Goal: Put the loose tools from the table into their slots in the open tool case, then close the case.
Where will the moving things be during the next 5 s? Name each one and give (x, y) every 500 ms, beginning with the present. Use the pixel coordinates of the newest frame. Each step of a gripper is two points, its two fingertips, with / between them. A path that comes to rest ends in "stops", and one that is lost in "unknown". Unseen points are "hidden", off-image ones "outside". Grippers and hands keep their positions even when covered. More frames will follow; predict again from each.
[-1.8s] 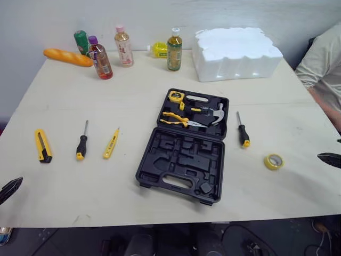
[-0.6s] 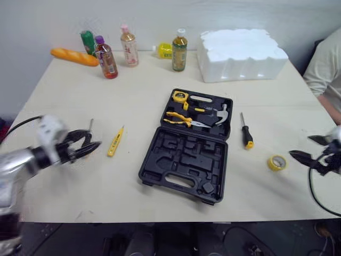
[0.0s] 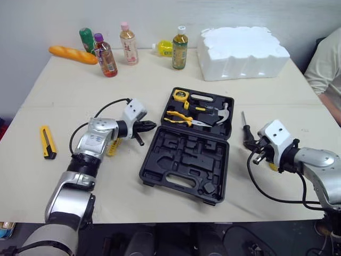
black tool case: (187, 146) (190, 146) (190, 153) (191, 162) stops
black and yellow screwdriver: hidden (85, 141) (85, 141) (85, 141) (85, 141) (85, 141) (85, 141) (85, 141) (86, 138) (104, 129) (147, 136)
left gripper: (156, 124)/(157, 126) (161, 125)/(162, 127) (157, 135)/(157, 138) (152, 151)/(152, 154) (120, 165)/(121, 167) (95, 162)/(102, 164) (69, 159)/(83, 161) (56, 153)/(75, 154) (79, 142)/(90, 145) (98, 133)/(102, 139) (134, 136)/(138, 146)
right gripper: (245, 142)/(244, 144) (230, 141)/(229, 143) (225, 142)/(224, 144) (221, 145)/(220, 147) (246, 146)/(245, 148) (267, 137)/(261, 145) (287, 129)/(276, 143) (293, 121)/(281, 142) (272, 124)/(264, 149) (270, 130)/(263, 159) (266, 138)/(262, 170)

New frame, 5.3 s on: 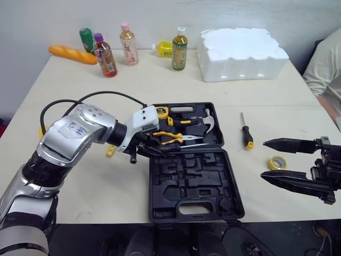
black and yellow screwdriver: (177, 147) (177, 151) (177, 156) (178, 158) (178, 158) (178, 158) (178, 158) (178, 158) (178, 158) (177, 158) (176, 159)
left gripper: (162, 144)/(166, 156) (164, 147)/(167, 158) (168, 151)/(169, 161) (172, 152)/(173, 159) (177, 152)/(177, 155) (181, 154)/(181, 156) (182, 156)/(183, 158) (182, 157)/(183, 160) (102, 150)/(113, 159) (84, 142)/(99, 153) (86, 134)/(102, 145)
right gripper: (263, 143)/(261, 175) (264, 148)/(260, 179) (265, 150)/(260, 181) (263, 151)/(258, 181) (260, 152)/(254, 181) (257, 152)/(251, 180) (256, 152)/(249, 179) (254, 153)/(248, 179) (311, 148)/(295, 168) (320, 141)/(301, 157) (314, 134)/(293, 147)

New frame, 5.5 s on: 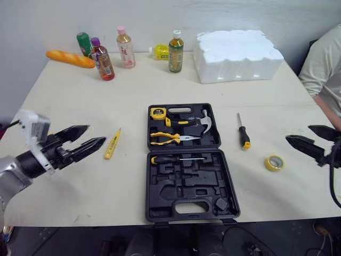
black and yellow screwdriver: (245, 132) (242, 131) (239, 130) (238, 132) (205, 147) (196, 164) (197, 165) (196, 164) (196, 164) (194, 164) (192, 166)
left gripper: (89, 126)/(106, 138) (122, 122)/(132, 142) (155, 118)/(157, 146) (154, 123)/(155, 153) (133, 138)/(134, 166) (133, 152)/(131, 182) (138, 153)/(136, 183) (141, 151)/(139, 182) (142, 150)/(139, 180) stops
right gripper: (308, 126)/(286, 138) (279, 131)/(263, 139) (250, 135)/(240, 140) (245, 137)/(237, 143) (220, 144)/(216, 157) (210, 156)/(210, 170) (207, 155)/(208, 171) (196, 148)/(197, 170) (191, 156)/(189, 167) (190, 160)/(189, 167) (187, 163)/(187, 168)

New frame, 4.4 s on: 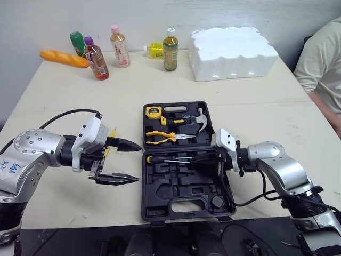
yellow voltage tester pen: (109, 145) (109, 145) (109, 145) (109, 145) (109, 145) (109, 145) (109, 145) (109, 145) (111, 143) (115, 139) (133, 146)
left gripper: (142, 149)/(140, 179) (143, 148)/(140, 179) (145, 147)/(141, 178) (146, 147)/(142, 177) (148, 146)/(144, 176) (78, 148)/(92, 161) (28, 158)/(50, 161) (70, 150)/(90, 156) (95, 145)/(110, 150) (109, 141)/(116, 145) (128, 143)/(131, 151)
right gripper: (190, 159)/(189, 166) (188, 165)/(187, 170) (187, 158)/(186, 161) (187, 162)/(186, 165) (188, 163)/(188, 166) (265, 144)/(262, 150) (304, 150)/(299, 157) (257, 131)/(248, 152) (235, 126)/(226, 154) (230, 130)/(223, 161) (231, 147)/(226, 179)

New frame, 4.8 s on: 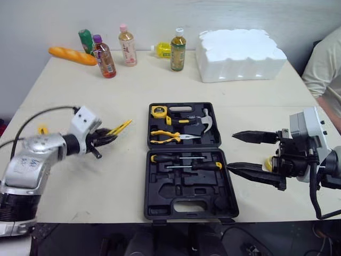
yellow voltage tester pen: (116, 131) (159, 169) (169, 172) (170, 174) stops
left gripper: (112, 130)/(117, 137) (152, 163)/(151, 173) (161, 169)/(163, 177) (167, 164)/(167, 185) (173, 168)/(172, 170) (121, 169)/(129, 171) (70, 170)/(86, 172) (29, 169)/(52, 171) (28, 155)/(54, 151) (33, 146)/(55, 145) (37, 144)/(51, 145)
right gripper: (232, 135)/(225, 166) (230, 165)/(226, 198) (228, 168)/(224, 201) (228, 167)/(223, 200) (228, 165)/(222, 197) (268, 168)/(258, 191) (309, 170)/(294, 185) (339, 167)/(320, 176) (311, 136)/(297, 154) (247, 123)/(247, 152) (225, 120)/(225, 153)

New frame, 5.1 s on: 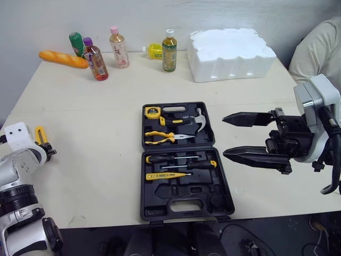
yellow utility knife: (43, 143) (103, 115) (183, 177) (187, 186) (189, 190) stops
left gripper: (37, 144)/(50, 145) (94, 119)/(104, 125) (172, 170)/(175, 183) (178, 178)/(180, 192) (182, 183)/(183, 191) (184, 186)/(183, 189) (174, 180)/(175, 185) (123, 138)/(129, 153) (64, 139)/(79, 149) (134, 140)/(139, 164) (190, 142)/(186, 176)
right gripper: (222, 119)/(223, 154) (228, 123)/(228, 155) (231, 174)/(228, 207) (250, 179)/(246, 211) (255, 179)/(251, 209) (252, 176)/(248, 207) (261, 173)/(255, 201) (300, 163)/(285, 183) outside outside (279, 160)/(278, 171)

